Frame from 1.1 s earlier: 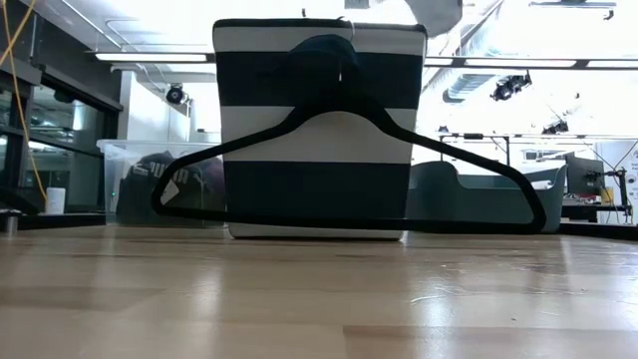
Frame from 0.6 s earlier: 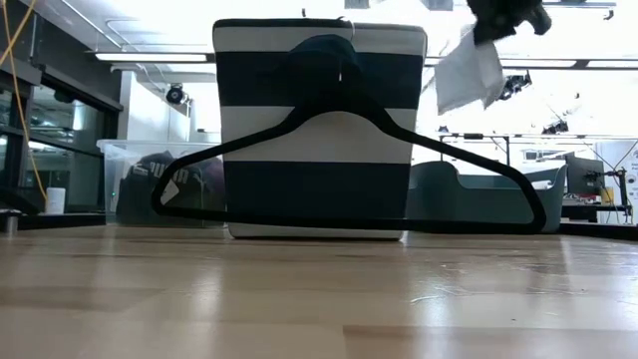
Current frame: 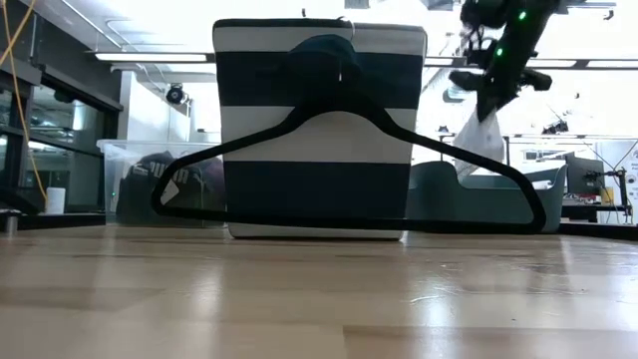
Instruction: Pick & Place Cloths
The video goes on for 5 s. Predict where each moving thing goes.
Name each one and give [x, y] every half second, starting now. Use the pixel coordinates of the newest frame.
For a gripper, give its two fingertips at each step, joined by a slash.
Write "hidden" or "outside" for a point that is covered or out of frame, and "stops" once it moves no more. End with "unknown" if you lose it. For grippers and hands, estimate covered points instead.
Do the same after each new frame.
white cloth: [480, 146] [481, 158] [483, 170] [485, 182] [488, 188] [490, 194] [492, 198] hidden hidden hidden hidden
robot's right gripper: [479, 119]/[479, 119] [481, 153]/[481, 153] [488, 170]/[488, 170] [467, 168]/[468, 168] [442, 160]/[458, 167] [440, 151]/[457, 159] [476, 166]/[496, 169] [476, 194]/[498, 197] [471, 188]/[492, 192] [461, 141]/[478, 150] [454, 58]/[462, 79]

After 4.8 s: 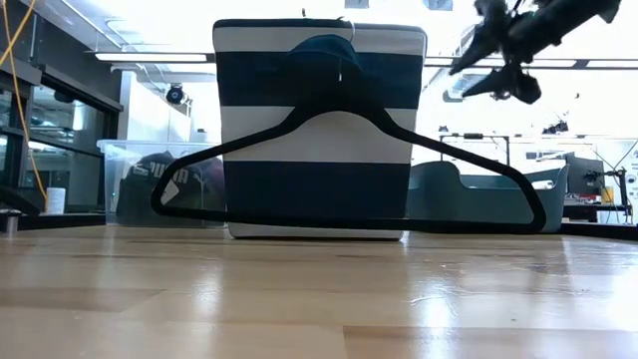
robot's left gripper: outside outside [181, 22]/outside [162, 37]/[159, 8] [167, 54]/[155, 23] [175, 71]/[155, 41] [179, 77]/[161, 51] [180, 79]/[162, 55] [180, 78]/[161, 56] [179, 85]/[161, 63] [179, 86]/[160, 65]
robot's right gripper: [451, 79]/[461, 98] [445, 24]/[447, 53] [458, 64]/[457, 97] [485, 57]/[474, 89] [521, 59]/[494, 89] [546, 71]/[512, 100] [534, 78]/[506, 102] [526, 76]/[501, 96] stops

